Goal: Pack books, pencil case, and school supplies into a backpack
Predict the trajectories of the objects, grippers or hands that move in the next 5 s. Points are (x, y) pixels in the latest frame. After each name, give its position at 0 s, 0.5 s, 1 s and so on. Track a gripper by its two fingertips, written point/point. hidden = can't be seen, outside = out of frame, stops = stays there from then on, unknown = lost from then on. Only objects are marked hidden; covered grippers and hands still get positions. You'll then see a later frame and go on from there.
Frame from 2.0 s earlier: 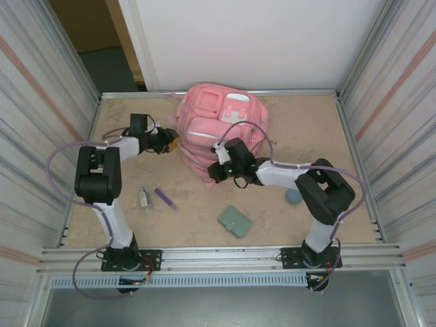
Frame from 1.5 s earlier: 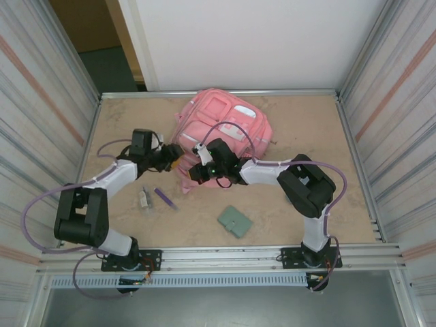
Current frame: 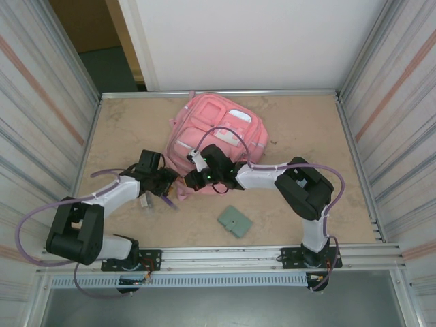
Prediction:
pink backpack: (217, 142) (213, 142) (208, 141) (206, 141) (208, 139) (210, 138) (209, 138) (209, 137) (211, 137) (211, 137) (214, 139)
robot's left gripper: (172, 184)/(177, 176) (167, 176)/(167, 176) (157, 169)/(158, 166) (154, 175)/(159, 166) (164, 166)/(167, 163) (176, 167)/(176, 167) (167, 175)/(174, 164) (166, 169)/(168, 166) (171, 169)/(172, 167) (171, 169)/(172, 167) (165, 171)/(166, 168)
robot's right gripper: (183, 179)/(183, 179) (200, 181)/(201, 181) (220, 186)/(222, 185) (191, 187)/(198, 185) (187, 175)/(195, 179) (188, 176)/(193, 181) (185, 179)/(189, 184) (184, 173)/(188, 179) (183, 169)/(186, 172) (186, 171)/(186, 171) (191, 174)/(191, 174)

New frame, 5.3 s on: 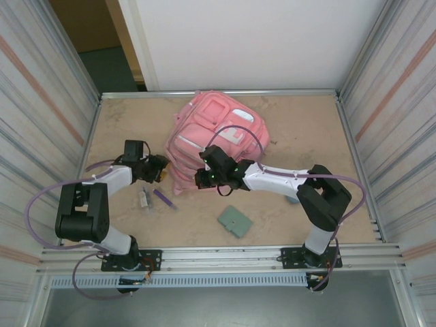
robot's left gripper: (165, 170)/(169, 162) (170, 167)/(175, 157) (176, 174)/(180, 166) (181, 173)/(187, 163) (182, 170)/(182, 169) (172, 163)/(172, 163) (174, 156)/(174, 155) (176, 167)/(179, 162) (179, 146)/(186, 139) (188, 152)/(195, 145) (194, 147)/(196, 144)
robot's right gripper: (196, 178)/(197, 178) (198, 179)/(198, 179) (197, 179)/(197, 179) (197, 178)/(197, 178) (204, 177)/(204, 177) (231, 177)/(231, 177) (253, 164)/(253, 164) (259, 161)/(265, 162) (268, 145)/(279, 147) (280, 138)/(296, 144) (270, 143)/(285, 147)

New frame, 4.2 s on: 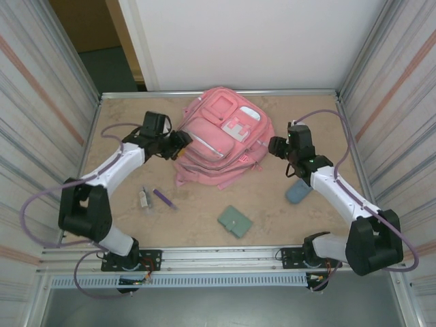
pink backpack: (223, 136) (221, 137) (218, 138) (216, 139) (215, 142) (215, 143) (217, 145) (218, 146) (217, 147) (218, 147) (221, 147)
robot's left gripper: (185, 148)/(191, 141) (192, 147)/(198, 140) (195, 145)/(195, 145) (194, 134)/(194, 134) (191, 134)/(191, 134) (189, 137)/(190, 137) (187, 144)/(187, 144) (188, 147)/(188, 147) (187, 149)/(187, 149) (188, 151)/(189, 149) (190, 161)/(196, 156)
robot's right gripper: (276, 140)/(289, 143) (277, 139)/(292, 143) (257, 146)/(270, 148) (245, 149)/(256, 147) (241, 155)/(247, 154) (241, 158)/(242, 158) (240, 160)/(240, 160) (234, 170)/(234, 170) (218, 176)/(219, 176) (198, 179)/(201, 179) (213, 169)/(222, 167)

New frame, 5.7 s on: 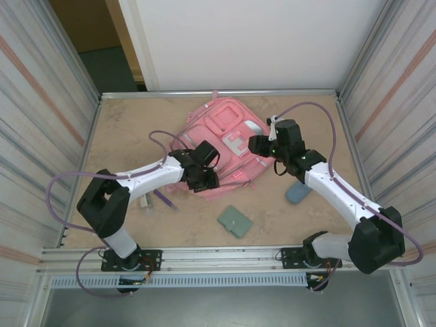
pink backpack: (221, 147) (221, 147) (222, 144) (227, 142) (229, 142) (233, 142) (238, 142) (240, 142) (238, 140) (225, 134) (213, 137)
robot's left gripper: (208, 186)/(216, 184) (214, 187)/(214, 187) (221, 174)/(221, 174) (230, 167)/(230, 167) (221, 166)/(221, 166) (216, 160)/(216, 160) (238, 164)/(238, 164) (242, 166)/(242, 166) (214, 161)/(214, 161) (217, 162)/(217, 162) (235, 163)/(235, 163)
robot's right gripper: (253, 138)/(264, 138) (251, 141)/(262, 141) (239, 152)/(250, 156) (230, 160)/(235, 168) (239, 158)/(240, 158) (254, 147)/(258, 156) (243, 156)/(250, 169) (248, 160)/(251, 166) (257, 157)/(257, 158) (249, 145)/(252, 152) (242, 140)/(249, 152)

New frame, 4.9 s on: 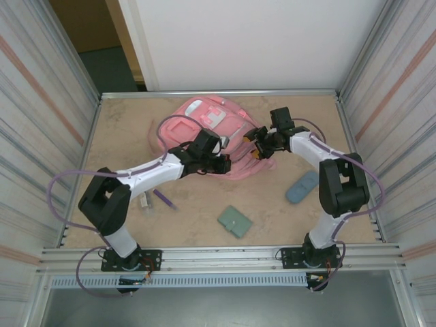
pink backpack: (213, 137) (213, 137) (211, 136) (208, 137) (205, 139) (204, 140) (203, 140) (201, 139) (198, 138) stops
robot's left gripper: (231, 164)/(231, 164) (239, 162)/(239, 162) (221, 163)/(221, 163) (183, 155)/(183, 155) (158, 158)/(168, 152) (179, 159)/(190, 156) (208, 149)/(222, 155) (216, 146)/(228, 157) (219, 150)/(219, 150) (199, 119)/(199, 119) (199, 125)/(200, 126)
robot's right gripper: (245, 139)/(251, 150) (238, 155)/(244, 164) (240, 157)/(241, 158) (229, 157)/(231, 161) (239, 145)/(247, 152) (262, 120)/(284, 129) (262, 134)/(283, 143) (262, 137)/(282, 147) (257, 148)/(278, 157) (235, 199)/(257, 192) (232, 228)/(250, 218)

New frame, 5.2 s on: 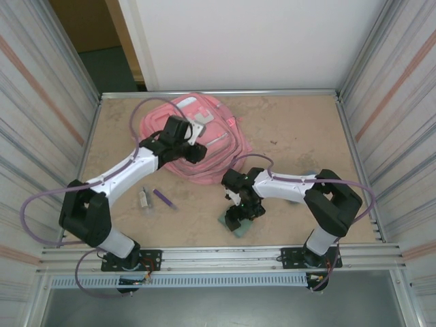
pink backpack: (195, 138) (195, 138) (195, 138) (195, 138) (195, 138) (195, 138) (195, 138) (195, 138) (193, 136) (202, 141) (208, 145)
green wallet: (235, 221) (230, 216) (228, 217) (228, 216) (228, 217) (230, 207) (249, 168) (261, 163) (260, 163) (238, 157) hidden
robot's left gripper: (197, 145)/(205, 149) (200, 192)/(209, 193) (216, 218)/(221, 219) (214, 215)/(214, 215) (217, 215)/(217, 215) (216, 209)/(216, 209) (200, 161)/(219, 174) (203, 143)/(220, 158) (211, 148)/(212, 149) (210, 122)/(211, 123) (216, 121)/(217, 122)
robot's right gripper: (233, 227)/(249, 218) (226, 209)/(240, 211) (231, 209)/(242, 210) (228, 214)/(240, 214) (221, 214)/(232, 216) (222, 212)/(225, 213) (249, 165)/(251, 167) (263, 159)/(265, 161) (261, 160)/(263, 162) (240, 156)/(242, 158) (219, 136)/(221, 139)

